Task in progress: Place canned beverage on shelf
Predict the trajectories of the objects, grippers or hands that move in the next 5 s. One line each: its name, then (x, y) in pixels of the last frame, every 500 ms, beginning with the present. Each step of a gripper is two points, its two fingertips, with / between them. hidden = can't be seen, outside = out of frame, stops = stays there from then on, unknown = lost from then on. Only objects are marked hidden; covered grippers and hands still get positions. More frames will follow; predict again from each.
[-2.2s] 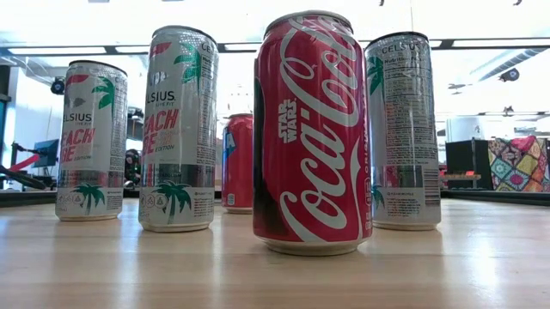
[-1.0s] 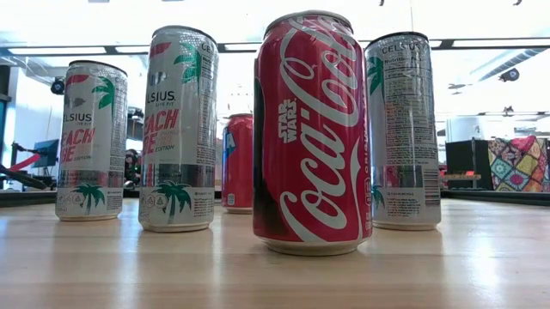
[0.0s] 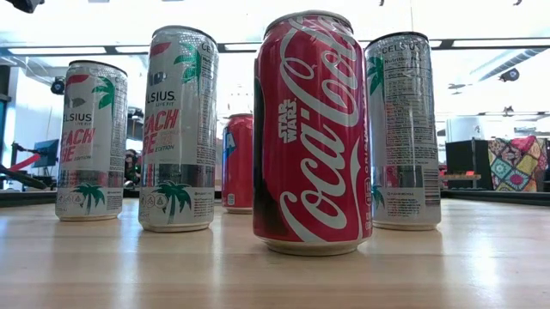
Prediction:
red soda can: hidden hidden hidden (182, 14) (208, 37) (216, 74) (221, 103) (224, 122) (226, 129) (227, 135) (224, 140)
robot's left gripper: outside outside outside (188, 6)/outside (204, 37)/(209, 27) (215, 75)/(219, 72) (223, 97)/(227, 94) (229, 109)/(233, 104) (233, 111)/(238, 106) (229, 119)/(234, 115) (227, 120)/(233, 116)
robot's right gripper: outside outside outside outside outside outside (332, 42)/(332, 42) (333, 48)/(333, 48) stops

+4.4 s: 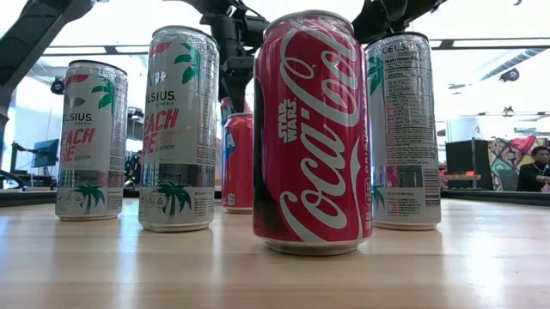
red soda can: (228, 134) (225, 139) (221, 142) (216, 146) (215, 148) (215, 150) (214, 151) (213, 153) stops
robot's left gripper: (230, 116)/(235, 112) (227, 120)/(234, 116) (222, 123)/(228, 119) (214, 129)/(221, 126) (215, 128)/(222, 125) (219, 128)/(228, 125) (216, 133)/(226, 130) (216, 134)/(228, 131) (220, 135)/(233, 132) stops
robot's right gripper: (331, 46)/(331, 46) (331, 47)/(331, 47) (331, 48)/(332, 48) (332, 49)/(332, 49) (334, 52)/(334, 52) (335, 54)/(335, 54) stops

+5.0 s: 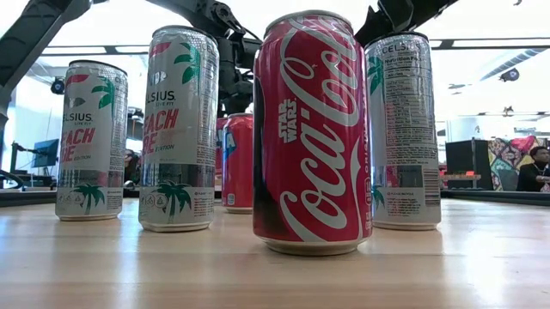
robot's left gripper: (219, 136)/(233, 133) (217, 136)/(234, 132) (225, 110)/(240, 103) (231, 72)/(236, 66) (227, 83)/(227, 82) (224, 111)/(224, 111) (226, 127)/(226, 127) (227, 130)/(227, 130) (226, 127)/(226, 127) (221, 129)/(221, 129) (225, 125)/(225, 125)
robot's right gripper: (337, 57)/(337, 57) (337, 57)/(337, 57) (337, 57)/(337, 57) (337, 57)/(337, 57) (333, 50)/(333, 50) stops

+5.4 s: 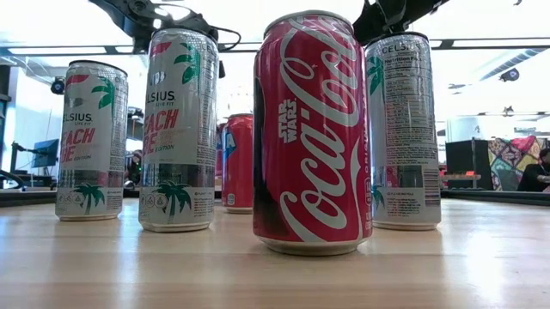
robot's left gripper: (215, 128)/(215, 128) (219, 129)/(219, 129) (221, 129)/(221, 129) (232, 127)/(232, 127) (231, 131)/(231, 131) (226, 133)/(226, 133) (222, 135)/(222, 135) (224, 135)/(224, 135) (227, 137)/(227, 137) (233, 131)/(233, 131) (232, 130)/(232, 130)

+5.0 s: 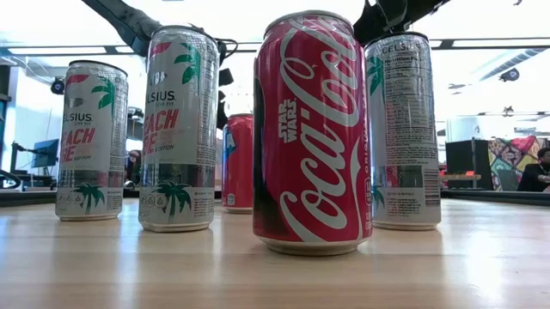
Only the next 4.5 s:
robot's left gripper: (232, 130)/(232, 130) (229, 131)/(229, 131) (231, 131)/(231, 131) (234, 127)/(234, 127) (232, 128)/(232, 128) (230, 129)/(230, 129) (231, 114)/(231, 114) (233, 74)/(233, 74) (207, 26)/(207, 26) (196, 5)/(196, 5)
robot's right gripper: (332, 49)/(332, 49) (332, 49)/(332, 50) (332, 50)/(332, 50) (333, 50)/(333, 51) (333, 51)/(333, 51) (333, 51)/(333, 51) (333, 51)/(333, 51) (332, 52)/(333, 52) (326, 39)/(326, 39) (312, 47)/(313, 47)

